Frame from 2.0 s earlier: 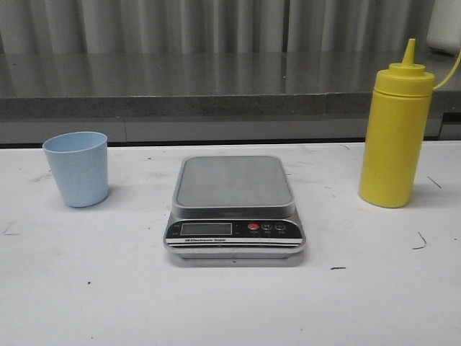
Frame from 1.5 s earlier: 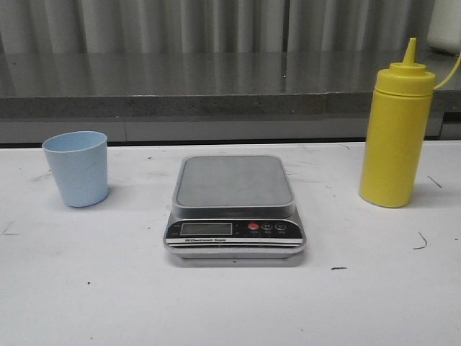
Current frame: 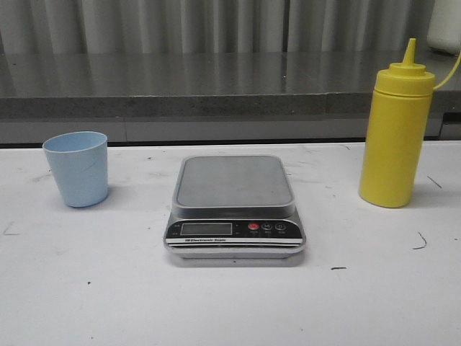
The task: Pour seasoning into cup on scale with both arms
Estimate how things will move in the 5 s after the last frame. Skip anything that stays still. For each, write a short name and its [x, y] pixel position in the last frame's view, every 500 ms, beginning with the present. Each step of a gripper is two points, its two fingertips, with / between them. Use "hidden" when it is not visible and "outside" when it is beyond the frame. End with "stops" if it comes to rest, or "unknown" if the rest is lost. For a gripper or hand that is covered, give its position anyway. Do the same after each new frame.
light blue plastic cup: [78, 169] [78, 169] [78, 169] [78, 169] [78, 169] [112, 119] [146, 69] [210, 122] [238, 142] stops
robot's left gripper: outside outside outside [4, 116]/[46, 117] [38, 150]/[70, 151] [58, 140]/[60, 140] [124, 48]/[126, 48] [210, 113]/[212, 113] [213, 122]/[215, 122] [197, 106]/[222, 108] outside

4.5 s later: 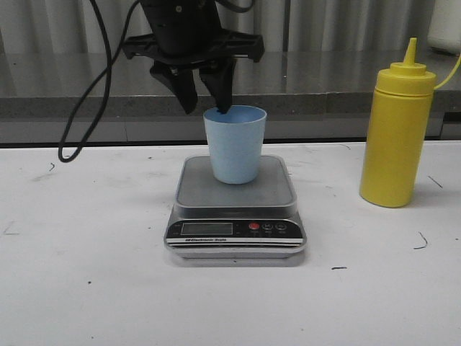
yellow squeeze bottle: [396, 130] [396, 130] [396, 130] [396, 130] [396, 130] [396, 130] [396, 130] [396, 130] [396, 130] [393, 123] [388, 91]
robot's left gripper: [197, 107]/[222, 109] outside outside outside stops
robot's right gripper: outside outside outside outside outside outside [446, 144]/outside [411, 151]/outside [379, 147]/[426, 147] [361, 137]/[401, 138] [357, 126]/[394, 123]

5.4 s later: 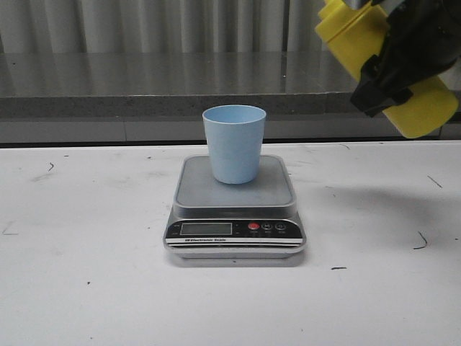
yellow squeeze bottle: [384, 63] [350, 59] [340, 24] [333, 9] [336, 31] [397, 72] [420, 84] [404, 105] [394, 123] [398, 128] [399, 129]
robot's right gripper: [364, 96]/[391, 72] [350, 91]/[357, 56] [347, 41]/[333, 3] [339, 19]/outside [344, 57]/[346, 17] [378, 93]/[409, 71] [392, 104]/[428, 95] [368, 122]/[400, 119] [361, 140]/[392, 136] [359, 143]/[395, 138] [382, 159]/[423, 155]

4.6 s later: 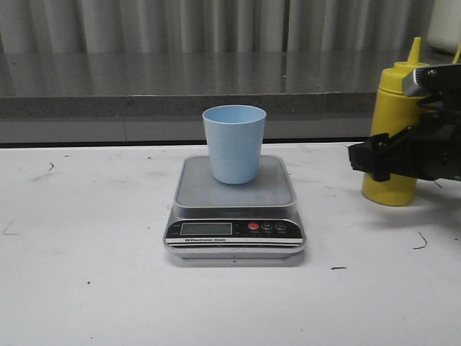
robot's right gripper: [360, 148]/[397, 143] [390, 162]/[432, 158] [436, 147]/outside outside outside stops

